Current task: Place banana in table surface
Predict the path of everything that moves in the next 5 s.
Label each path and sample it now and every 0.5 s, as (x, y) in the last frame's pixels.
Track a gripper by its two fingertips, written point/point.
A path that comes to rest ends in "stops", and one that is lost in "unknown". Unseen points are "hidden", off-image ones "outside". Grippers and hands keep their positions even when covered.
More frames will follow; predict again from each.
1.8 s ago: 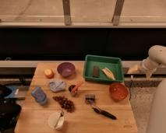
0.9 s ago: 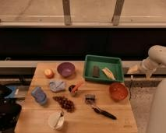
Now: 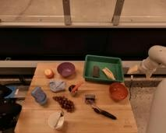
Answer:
yellow banana peel: (109, 73) (109, 73) (109, 73) (109, 73) (109, 73) (109, 73) (109, 73) (109, 73) (108, 73) (107, 72) (106, 68)
robot's right gripper: (131, 73)/(148, 77) (131, 72)/(148, 75) (120, 69)/(137, 69) (107, 68)/(121, 64) (106, 68)/(120, 63) (102, 70)/(115, 66) (102, 72)/(115, 69) (102, 74)/(114, 72) (105, 75)/(114, 74) (109, 74)/(110, 74) (109, 69)/(110, 69)

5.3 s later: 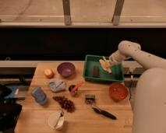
yellow banana peel: (105, 65) (99, 65) (98, 73) (99, 80) (98, 83) (98, 84) (96, 85) (95, 89) (94, 91) (94, 91) (94, 92)
robot's right gripper: (108, 66)/(108, 65) (102, 66)/(102, 66) (101, 73)/(102, 73) (104, 82)/(104, 82) (101, 82)/(102, 82) (101, 82)/(101, 82) (99, 86)/(99, 86) (96, 90)/(99, 88) (93, 93)/(100, 87) (92, 92)/(98, 86) (94, 85)/(102, 78)

